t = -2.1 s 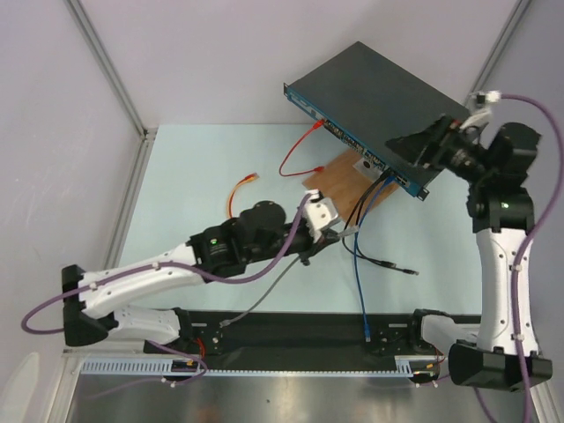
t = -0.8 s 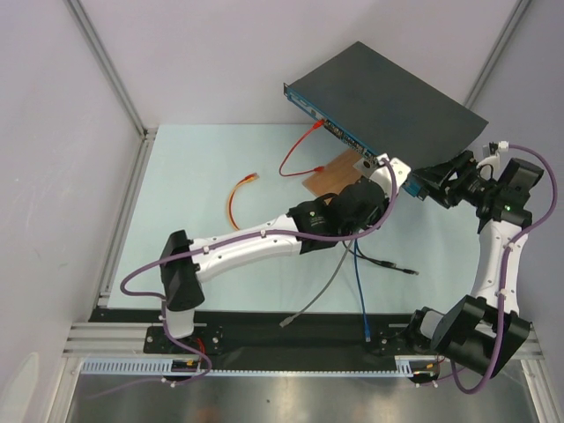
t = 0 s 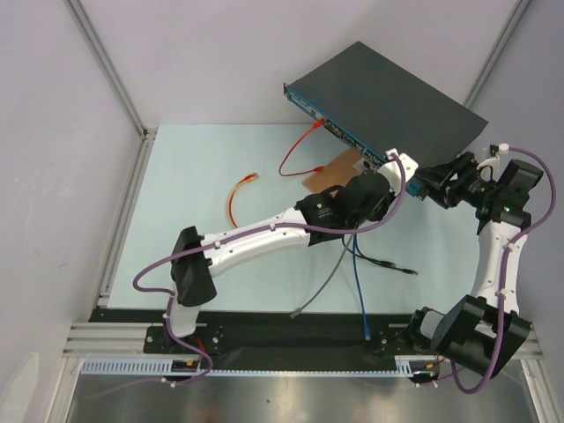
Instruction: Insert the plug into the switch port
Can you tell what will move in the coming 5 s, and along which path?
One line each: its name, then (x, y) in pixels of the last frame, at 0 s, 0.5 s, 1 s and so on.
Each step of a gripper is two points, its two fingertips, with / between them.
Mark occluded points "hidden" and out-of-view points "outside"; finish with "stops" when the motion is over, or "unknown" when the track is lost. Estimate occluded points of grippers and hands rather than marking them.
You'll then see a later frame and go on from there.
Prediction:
grey ethernet cable: (345, 250) (345, 250) (343, 248) (342, 246) stops
robot's left gripper: (385, 191)/(385, 191) (386, 194)/(386, 194) (386, 194)/(386, 194) (386, 193)/(386, 193) (387, 187)/(387, 187) (388, 186)/(388, 186) (390, 187)/(390, 187) (391, 185)/(391, 185) (389, 185)/(391, 187) (372, 181)/(385, 194) (260, 164)/(279, 172)
robot's right gripper: (415, 172)/(418, 184) (415, 172)/(418, 184) (415, 172)/(418, 185) (414, 172)/(418, 185) (413, 172)/(417, 185) (413, 172)/(418, 184) (414, 171)/(418, 183) (414, 170)/(418, 183) (414, 170)/(418, 183) (416, 172)/(420, 185) (429, 166)/(441, 181)

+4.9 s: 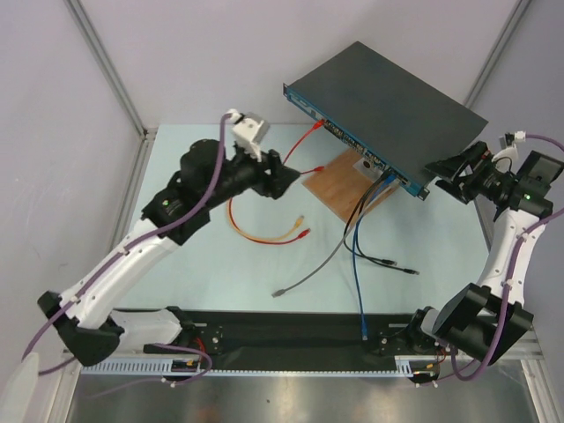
yellow ethernet cable: (254, 220) (254, 220) (254, 220) (254, 220) (257, 219) (259, 215) (257, 214) (265, 221) (279, 233) (291, 235) (303, 237)
robot's left gripper: (280, 161)/(299, 173) (230, 187)/(242, 188) (236, 172)/(244, 174) (238, 176)/(245, 179) (238, 183)/(242, 186) (237, 185)/(237, 185) (235, 184)/(235, 184) (245, 169)/(245, 169) (279, 179)/(279, 179) (306, 196)/(306, 196) (309, 188)/(309, 188)
robot's right gripper: (427, 166)/(437, 181) (445, 167)/(467, 180) (438, 166)/(464, 172) (434, 164)/(461, 169) (434, 164)/(460, 170) (434, 164)/(460, 170) (431, 163)/(456, 167) (412, 159)/(433, 155) (365, 171)/(377, 155) (341, 189)/(352, 174) (333, 197)/(345, 180)

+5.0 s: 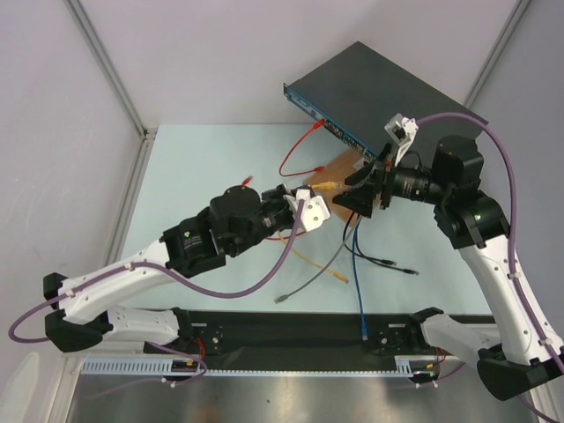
yellow ethernet cable: (303, 237) (322, 226) (335, 211) (340, 216) (340, 214) (338, 213) (338, 213) (337, 214) (323, 221) (308, 254) (307, 258)
robot's left gripper: (309, 188)/(309, 188) (318, 166)/(318, 166) (327, 166)/(327, 166) (317, 155)/(325, 157) (324, 153)/(329, 158) (328, 151)/(333, 155) (335, 151)/(337, 153) (341, 151)/(341, 151) (335, 169)/(335, 169) (337, 214)/(337, 214) (337, 224)/(337, 224)
robot's right gripper: (333, 197)/(345, 180) (314, 209)/(326, 190) (308, 192)/(318, 176) (312, 181)/(312, 180) (311, 179)/(311, 179) (308, 181)/(309, 181) (308, 182)/(308, 182) (308, 182)/(309, 182) (346, 170)/(360, 158) (360, 205)/(370, 171) (349, 230)/(350, 209)

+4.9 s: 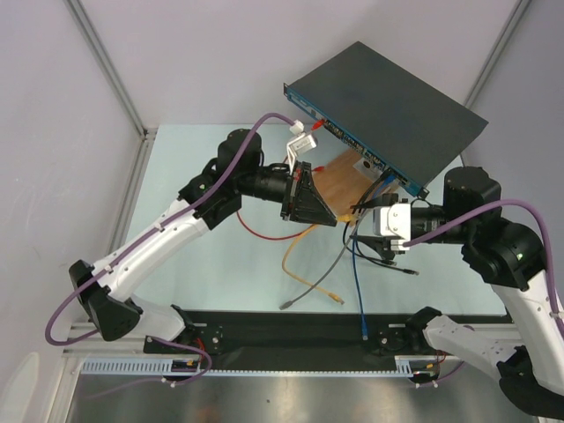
yellow ethernet cable: (308, 257) (305, 259) (284, 260) (270, 278) (267, 287) (269, 284) (321, 285) (361, 270) (374, 251) (377, 249) (379, 246)
robot's left gripper: (336, 222)/(336, 222) (335, 217)/(336, 227) (292, 195)/(299, 223) (317, 226)/(318, 242) (316, 226)/(316, 234) (318, 232)/(318, 233) (350, 217)/(351, 217) (373, 202)/(373, 202) (380, 189)/(381, 190) (382, 186)/(382, 186) (383, 183)/(384, 183)
robot's right gripper: (350, 234)/(350, 207) (347, 218)/(347, 217) (332, 217)/(332, 216) (325, 230)/(325, 229) (326, 232)/(326, 232) (327, 234)/(326, 230) (411, 156)/(424, 159) (450, 169)/(457, 183) (426, 167)/(433, 180) (425, 166)/(431, 179) (430, 167)/(437, 181)

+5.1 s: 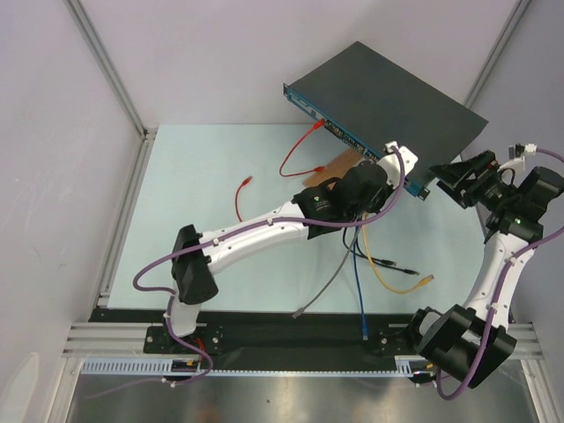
robot's right gripper: (432, 167)/(440, 181) (433, 168)/(441, 183) (433, 167)/(441, 182) (432, 168)/(440, 183) (432, 169)/(440, 183) (431, 169)/(440, 183) (430, 169)/(439, 183) (429, 169)/(437, 183) (426, 171)/(430, 182) (424, 169)/(424, 178) (422, 168)/(423, 178)

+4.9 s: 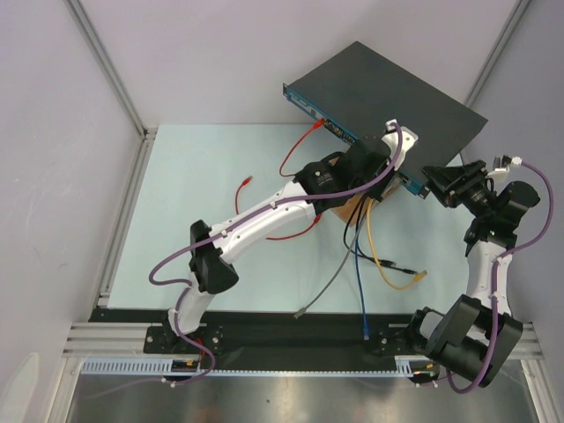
red ethernet cable: (267, 221) (267, 221) (267, 221) (267, 221) (267, 221) (266, 220) (255, 204) (255, 192) (294, 218) (301, 222) (304, 221)
robot's left gripper: (387, 179)/(388, 180) (383, 177)/(391, 184) (307, 158)/(322, 167) (224, 165)/(243, 169) (234, 175)/(244, 181) (238, 181)/(246, 186) (237, 179)/(237, 179) (246, 126)/(246, 126) (311, 174)/(311, 174) (324, 183)/(324, 183) (327, 177)/(328, 181)
robot's right gripper: (422, 168)/(423, 178) (423, 169)/(424, 179) (440, 162)/(444, 177) (462, 148)/(474, 159) (451, 150)/(469, 157) (447, 150)/(466, 156) (420, 156)/(439, 159) (385, 157)/(402, 146) (337, 180)/(347, 163) (331, 177)/(340, 166) (336, 171)/(336, 170)

